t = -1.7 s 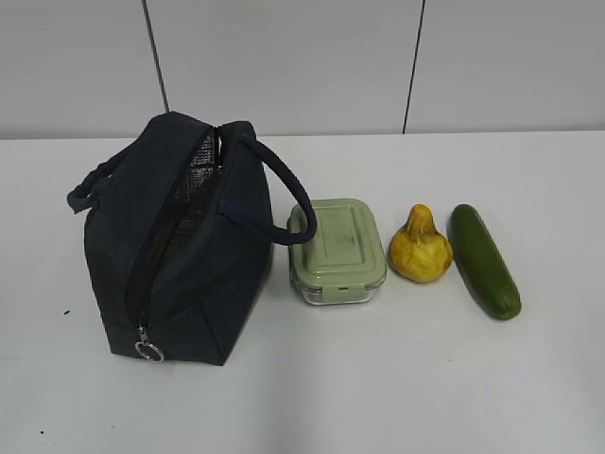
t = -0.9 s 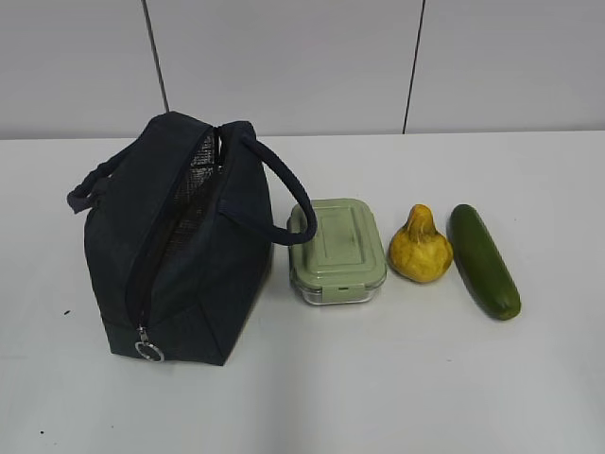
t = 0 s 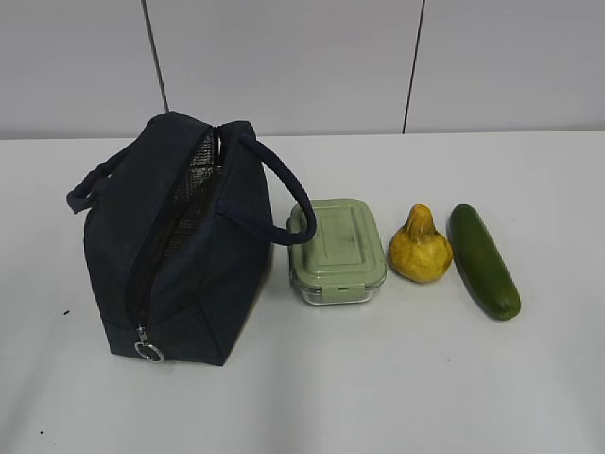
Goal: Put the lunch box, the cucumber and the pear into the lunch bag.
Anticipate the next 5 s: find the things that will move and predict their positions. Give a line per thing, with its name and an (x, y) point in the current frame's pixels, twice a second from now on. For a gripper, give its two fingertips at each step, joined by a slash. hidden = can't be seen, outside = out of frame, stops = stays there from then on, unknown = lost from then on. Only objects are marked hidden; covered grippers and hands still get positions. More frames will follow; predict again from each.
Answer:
green cucumber: (484, 261) (484, 261) (484, 261) (484, 261) (484, 261) (484, 261) (484, 261) (484, 261) (488, 217) (363, 111) (252, 119)
robot's left gripper: outside outside (22, 233)/(44, 231) (66, 214)/(86, 212) (112, 228)/(116, 229) (111, 225)/(112, 225) (111, 225)/(112, 225) (111, 225)/(111, 225) (111, 225)/(111, 225) (112, 223)/(113, 223) (121, 211)/(122, 211)
robot's right gripper: outside outside (598, 270)/outside (545, 250)/(593, 240) (522, 244)/(566, 233) (468, 216)/(507, 207) (457, 195)/(499, 190) (449, 227)/(490, 222) (456, 210)/(486, 206) (337, 42)/(361, 57) (124, 41)/(156, 64)

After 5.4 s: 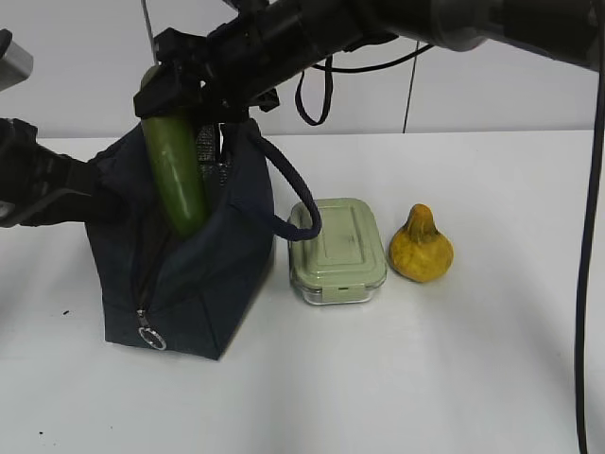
green cucumber: (174, 151) (198, 175) hidden hidden hidden hidden hidden hidden hidden hidden hidden
yellow pear: (421, 249) (421, 249) (421, 249) (421, 249) (421, 249) (396, 195) (338, 144) (256, 201) (181, 254) (176, 257) hidden
robot's right gripper: (151, 105)/(181, 115) (162, 125)/(206, 132) (248, 63)/(287, 75) (380, 166)/(420, 158) (397, 219)/(436, 207) (413, 219)/(423, 216) (289, 34)/(298, 38) (210, 160)/(219, 159) (200, 148)/(237, 148) (360, 158)/(391, 165) (365, 225)/(390, 241)

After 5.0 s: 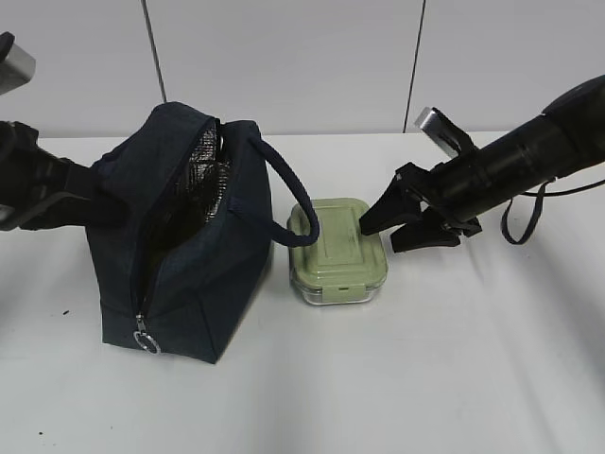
navy lunch bag: (181, 233) (181, 233) (181, 233) (181, 233) (181, 233) (181, 233) (181, 233) (184, 233) (191, 233) stops
green-lidded lunch box: (337, 251) (337, 251) (337, 251) (334, 251) (360, 237) (411, 183) (286, 100) (192, 123) (224, 163) (214, 198) (198, 207)
robot's right gripper: (366, 227)/(392, 242) (364, 227)/(389, 241) (364, 229)/(389, 243) (351, 244)/(377, 258) (352, 244)/(366, 254) (434, 178)/(449, 187) (299, 69)/(314, 84) (215, 136)/(236, 146) (274, 181)/(296, 183) (232, 186)/(254, 194) (215, 194)/(238, 200)

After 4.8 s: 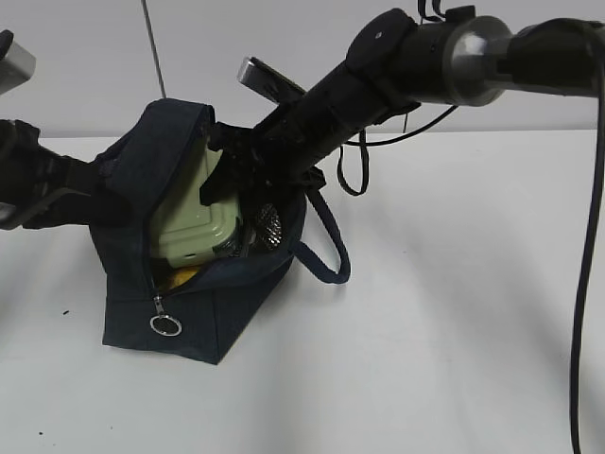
navy lunch bag: (195, 233) (192, 232) (188, 232) (186, 233) (186, 233) (192, 229) (231, 212) (267, 211) (284, 228) (295, 238) (295, 238)
green-lidded lunch box: (197, 204) (201, 211) (209, 221) (214, 225) (212, 226) (216, 222) (247, 204) (278, 204) (297, 221) (308, 232) (308, 232)
robot's left gripper: (126, 214)/(126, 214) (126, 214)/(126, 214) (126, 215)/(126, 215) (126, 215)/(126, 215) (125, 215)/(126, 215) (126, 215)/(126, 215) (169, 180)/(169, 180) (241, 191)/(242, 191) (240, 199)/(254, 199) (182, 176)/(205, 178) (81, 183)/(110, 186)
robot's right gripper: (210, 193)/(232, 200) (207, 191)/(238, 198) (214, 150)/(246, 151) (228, 85)/(263, 86) (250, 162)/(282, 159) (257, 172)/(259, 172) (292, 130)/(294, 130) (361, 147)/(362, 147) (348, 174)/(372, 169) (384, 136)/(421, 124) (384, 231)/(420, 208)

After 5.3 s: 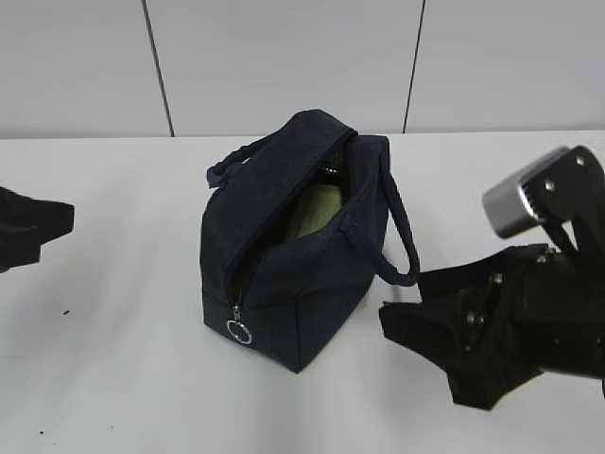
robot's left gripper: (34, 214)/(66, 220) (28, 236)/(59, 242) stops
robot's right gripper: (383, 325)/(414, 295) (345, 407)/(365, 373) (341, 410)/(360, 376) (313, 396)/(330, 359) (381, 341)/(405, 321) (345, 370)/(368, 341) (291, 396)/(313, 367) (244, 366)/(267, 342) (244, 359)/(268, 339) (232, 355)/(256, 335) (228, 352)/(245, 338)

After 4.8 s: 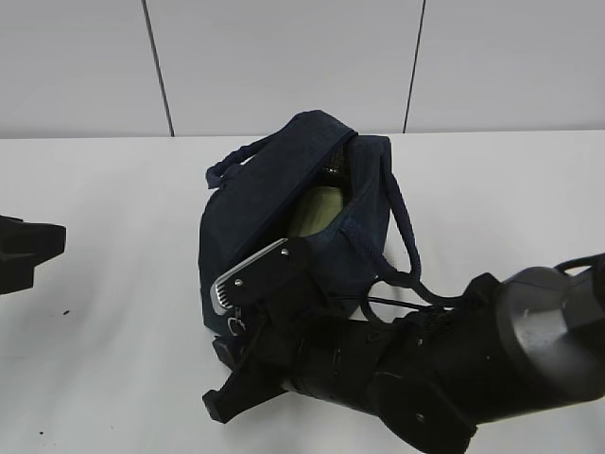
robot's left gripper: (27, 234)/(59, 240) (27, 234)/(59, 240) (27, 234)/(59, 240) (27, 234)/(59, 240) (27, 234)/(59, 240) (28, 234)/(59, 239) (35, 241)/(66, 245) (86, 277)/(112, 290) (120, 229)/(139, 247) (154, 226)/(166, 239) (174, 237)/(183, 252)
robot's right gripper: (222, 348)/(244, 331) (230, 353)/(246, 340) (221, 343)/(237, 331) (223, 345)/(236, 336) (238, 354)/(238, 353) (241, 323)/(242, 322) (232, 282)/(232, 282) (229, 238)/(229, 238) (233, 236)/(233, 236) stops

